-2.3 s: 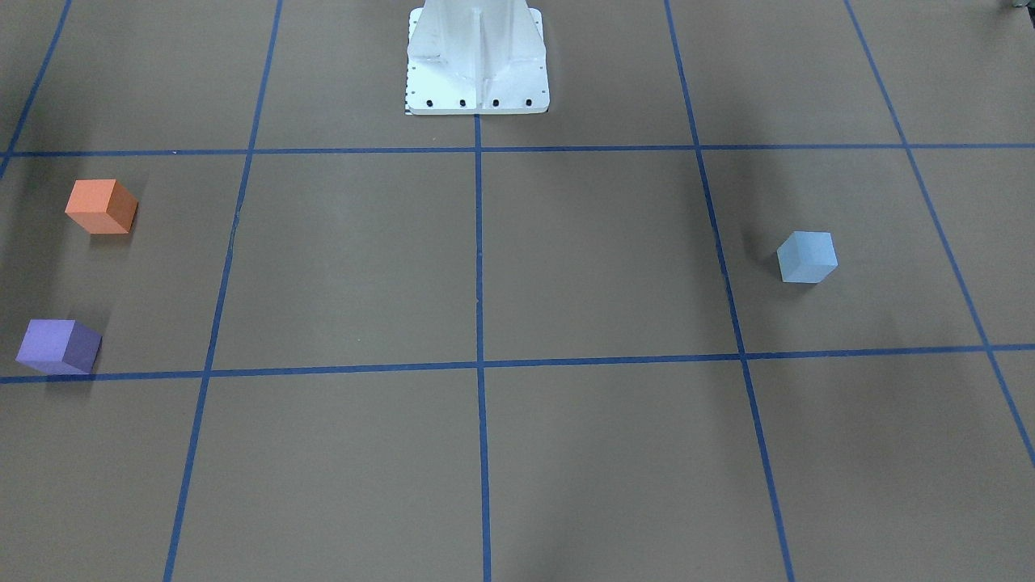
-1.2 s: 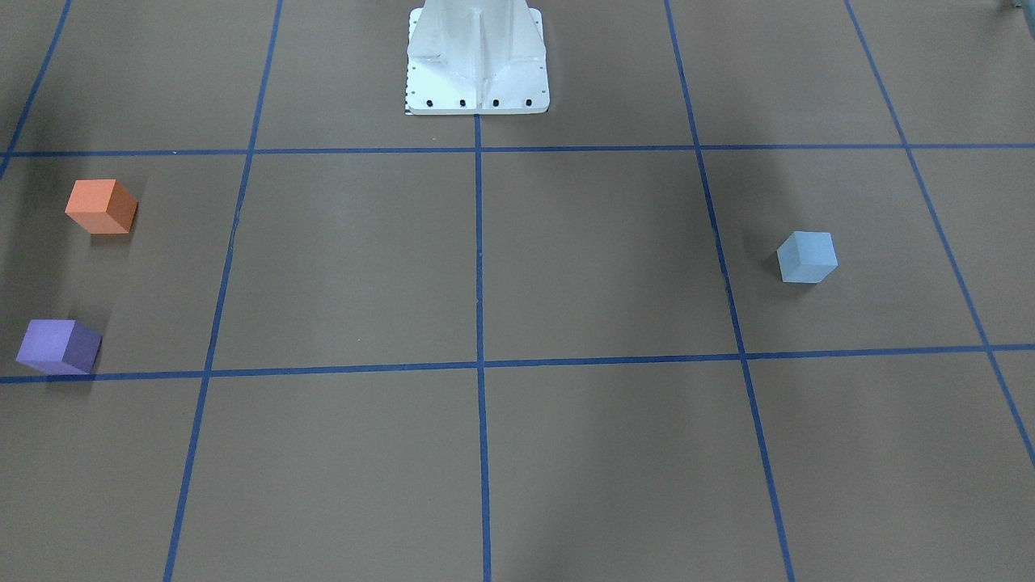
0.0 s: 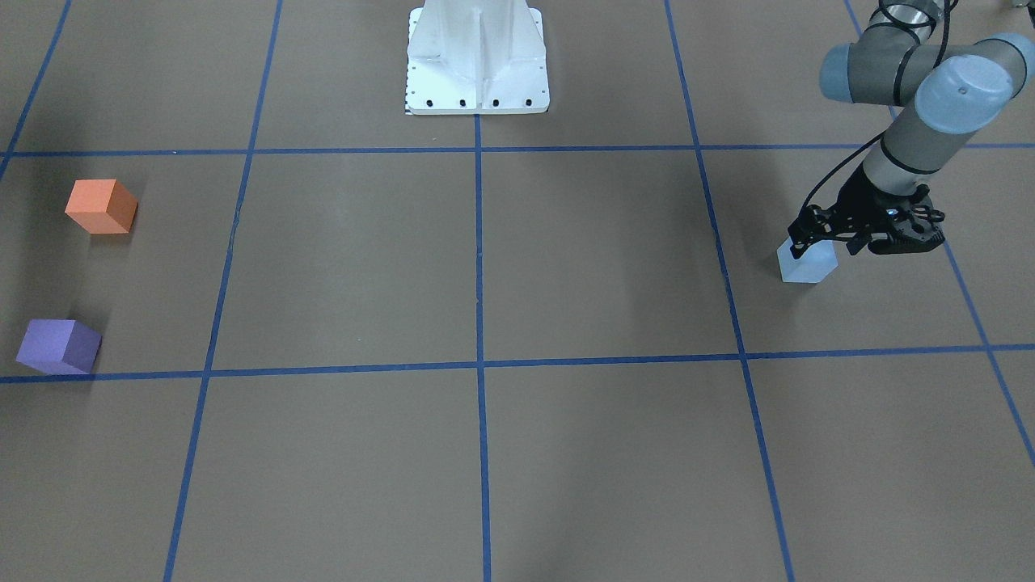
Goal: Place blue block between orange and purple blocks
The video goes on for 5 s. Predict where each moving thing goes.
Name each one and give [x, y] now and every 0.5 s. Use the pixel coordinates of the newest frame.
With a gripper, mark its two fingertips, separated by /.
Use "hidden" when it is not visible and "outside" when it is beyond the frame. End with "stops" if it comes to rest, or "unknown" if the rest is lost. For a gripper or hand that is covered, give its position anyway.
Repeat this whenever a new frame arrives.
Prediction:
light blue block: [807, 257] [806, 256] [805, 256] [763, 248] [704, 243] [618, 255] [531, 266] [484, 273] stops
robot's left gripper: [847, 252]/[795, 255] [837, 251]/[785, 254] [817, 247]/[776, 248] [797, 228]/[766, 229] [710, 227]/[674, 228] [570, 239]/[537, 239] [507, 257]/[476, 257] [497, 261]/[464, 261] [499, 258]/[443, 255] [564, 254]/[500, 256] [728, 272]/[665, 275]
robot's right gripper: outside outside outside outside outside outside outside outside outside [20, 217]/outside [311, 171]/[232, 178]

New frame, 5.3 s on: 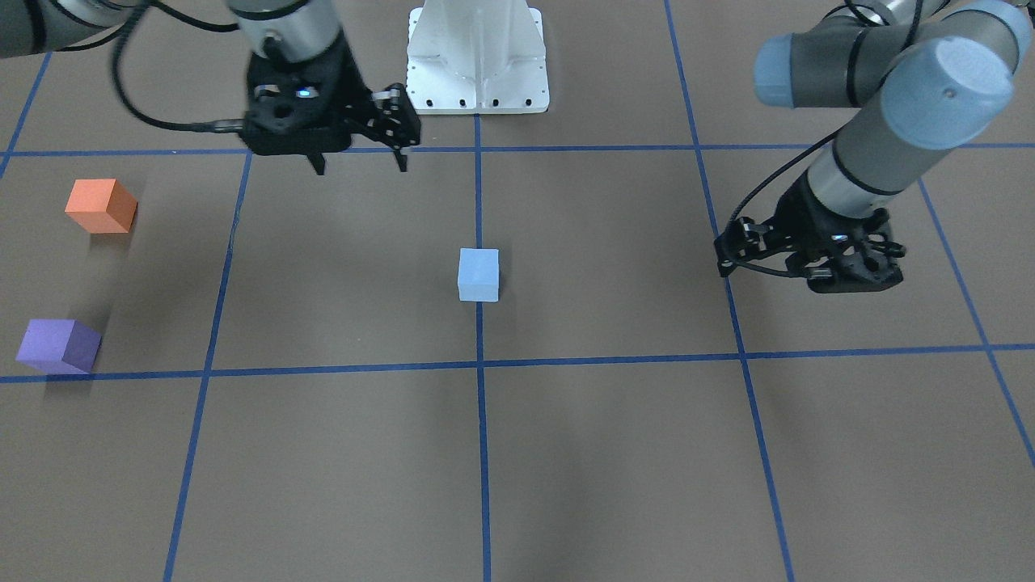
light blue block: [479, 275] [479, 275] [479, 275] [479, 275] [478, 272] [473, 257] [347, 236] [105, 244] [29, 259] [49, 260] [69, 262]
robot's left gripper: [810, 265]/[748, 265] [915, 242]/[850, 240] [946, 244]/[880, 241] [950, 244]/[883, 242] [950, 244]/[884, 242] [951, 245]/[884, 242] [995, 246]/[926, 239] [1030, 241]/[959, 232] stops
robot's right gripper: [433, 173]/[360, 175] [502, 217]/[440, 221] [504, 251]/[447, 257] [502, 266]/[446, 271] [498, 274]/[458, 277] [489, 252]/[452, 254] [339, 220]/[293, 225] [95, 232]/[43, 240] [31, 263]/outside [54, 266]/[12, 273] [97, 259]/[58, 262]

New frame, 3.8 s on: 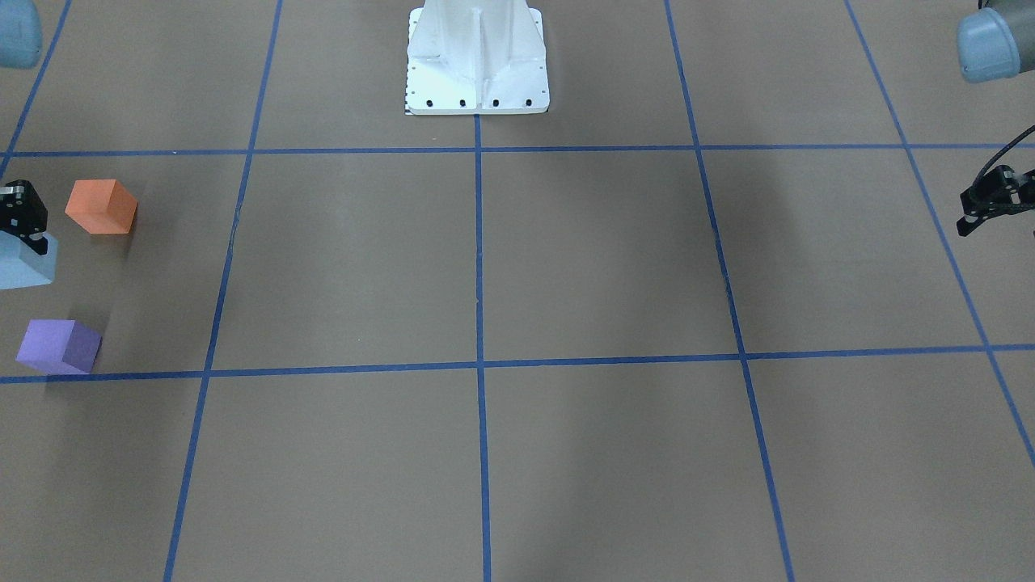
light blue block: [21, 259] [41, 260] [60, 261] [74, 263] [74, 265] [79, 267] stops
robot's left gripper: [1032, 241]/[961, 232] [1032, 242]/[961, 232] [1033, 242]/[962, 233] [1033, 242]/[963, 233] [1033, 242]/[962, 233] [1033, 242]/[962, 233] [1032, 243]/[961, 234] outside/[974, 233] outside outside outside
robot's right gripper: [40, 248]/outside [36, 269]/outside [88, 261]/[49, 265] [101, 258]/[62, 261] [99, 262]/[60, 264] [103, 263]/[65, 265] [112, 263]/[49, 266] [69, 257]/outside outside outside outside

